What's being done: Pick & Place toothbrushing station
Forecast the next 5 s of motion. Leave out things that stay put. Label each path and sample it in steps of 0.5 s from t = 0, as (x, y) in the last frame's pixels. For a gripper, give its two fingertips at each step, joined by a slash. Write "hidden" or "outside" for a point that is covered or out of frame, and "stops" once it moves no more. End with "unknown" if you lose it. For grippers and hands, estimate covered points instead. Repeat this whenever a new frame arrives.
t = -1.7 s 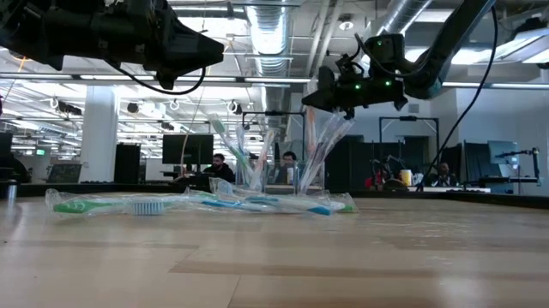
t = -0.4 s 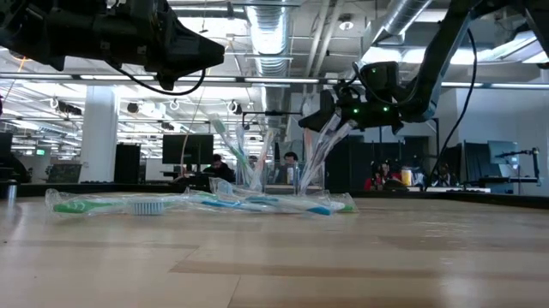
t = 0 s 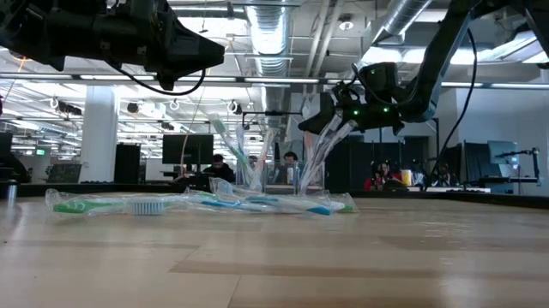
robot's left gripper: (224, 59)/(225, 52) (224, 59)/(225, 52) (224, 60)/(225, 53) (224, 60)/(224, 53) (224, 60)/(224, 53) (224, 60)/(224, 53) (224, 61)/(224, 54) (224, 61)/(224, 54) (221, 43)/(216, 33) outside outside
robot's right gripper: (298, 127)/(298, 127) (296, 126)/(296, 127) (295, 125)/(296, 127) (293, 123)/(296, 128) (294, 114)/(298, 121) (301, 97)/(304, 104) (301, 85)/(303, 92) (294, 74)/(294, 82) (288, 58)/(285, 67) (288, 33)/(282, 45) (288, 15)/(281, 29)

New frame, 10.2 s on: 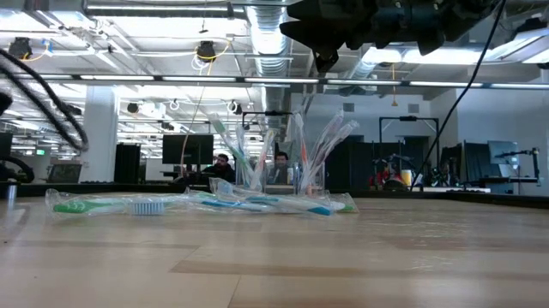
small blue mouthwash bottle: hidden hidden hidden hidden hidden hidden (129, 30) (220, 36) (226, 48) (232, 60) (234, 66)
robot's left gripper: outside outside outside outside outside (50, 82)/(22, 63) (182, 73)/(174, 59) (255, 62)/(252, 52) (263, 95)/(261, 89) stops
robot's right gripper: (287, 14)/(280, 29) (287, 14)/(280, 29) (287, 13)/(280, 28) (287, 13)/(280, 28) (288, 10)/(281, 26) (288, 8)/(281, 24) (288, 7)/(281, 23) outside/(276, 17) (238, 14)/(234, 31) (235, 19)/(232, 36) (218, 41)/(216, 56)

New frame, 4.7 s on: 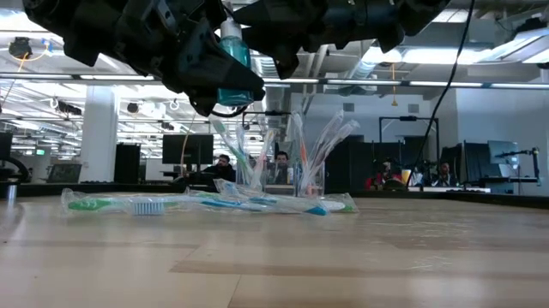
small blue mouthwash bottle: (234, 65) (234, 66) (233, 67) (234, 68) (239, 81) (244, 96) (250, 112) (260, 120) (271, 128) (276, 130) (277, 130)
robot's left gripper: (264, 96)/(263, 90) (263, 98)/(263, 92) (263, 98)/(262, 92) (263, 97)/(261, 88) (224, 85)/(221, 73) (217, 77)/(214, 67) (215, 75)/(212, 65) (215, 76)/(212, 66) (218, 79)/(216, 69) stops
robot's right gripper: (234, 21)/(230, 38) (220, 30)/(218, 46) (219, 32)/(218, 43) (220, 34)/(219, 45) (221, 45)/(220, 54) (225, 68)/(226, 75) (238, 92)/(240, 97) (252, 109)/(256, 112) (262, 111)/(266, 113) (269, 114)/(273, 116) (271, 114)/(275, 116)

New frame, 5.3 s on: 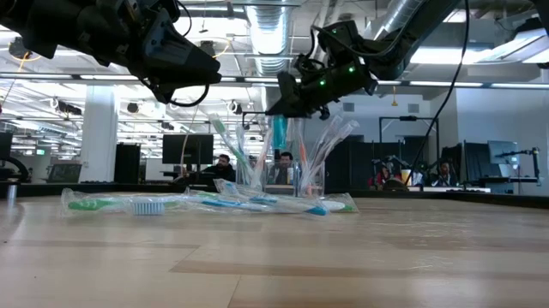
small blue mouthwash bottle: (278, 130) (277, 143) (275, 144) (273, 154) (274, 157) (274, 157) (280, 173) stops
robot's right gripper: (270, 113)/(275, 115) (267, 122)/(271, 123) (267, 125)/(271, 127) (264, 139)/(269, 140) (265, 141)/(270, 143) (265, 141)/(270, 143) (264, 143)/(271, 145) (263, 143)/(270, 145) (259, 130)/(265, 133) (251, 117)/(257, 120) (243, 117)/(248, 121)

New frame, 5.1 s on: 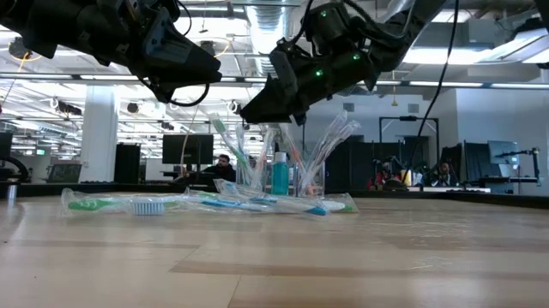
robot's right gripper: (240, 115)/(245, 120) (244, 127)/(248, 134) (252, 139)/(256, 147) (251, 163)/(256, 170) (246, 178)/(251, 184) (245, 177)/(250, 183) (240, 187)/(246, 193) (233, 178)/(239, 185) (236, 181)/(242, 187) stops

